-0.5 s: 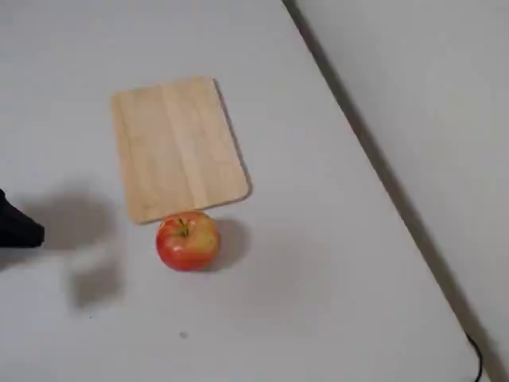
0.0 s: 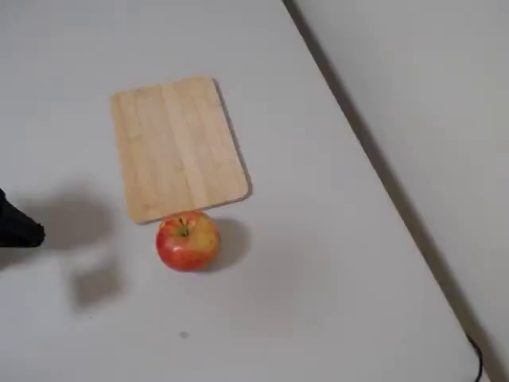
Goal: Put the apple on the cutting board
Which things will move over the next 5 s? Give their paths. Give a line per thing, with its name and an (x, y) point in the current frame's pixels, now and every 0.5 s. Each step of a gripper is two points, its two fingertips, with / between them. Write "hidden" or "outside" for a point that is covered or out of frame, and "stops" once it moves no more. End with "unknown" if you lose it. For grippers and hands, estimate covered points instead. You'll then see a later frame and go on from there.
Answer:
red and yellow apple: (188, 241) (188, 241) (188, 241) (188, 241) (188, 241) (188, 241) (187, 206) (179, 171) (166, 142) (159, 124) (159, 124)
black robot gripper: (44, 231)/(41, 242) (54, 201)/(41, 244) (64, 172)/(41, 247) (101, 174)/(65, 248) (158, 196)/(106, 249) (214, 219)/(148, 250) (222, 186)/(154, 217) (214, 141)/(149, 185) (201, 98)/(143, 162) (164, 81)/(117, 147) (90, 106)/(61, 148)

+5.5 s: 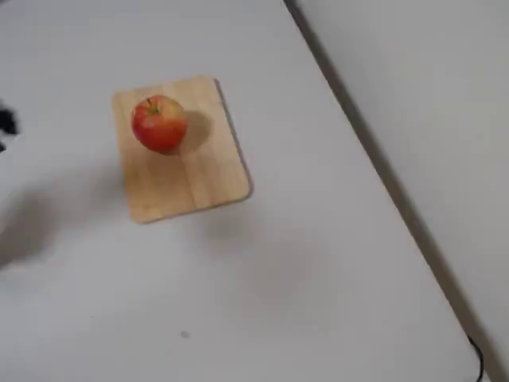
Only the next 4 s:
black robot gripper: (17, 131)/(5, 149) (28, 167)/(19, 183) (39, 204)/(34, 218) (48, 233)/(45, 245) stops

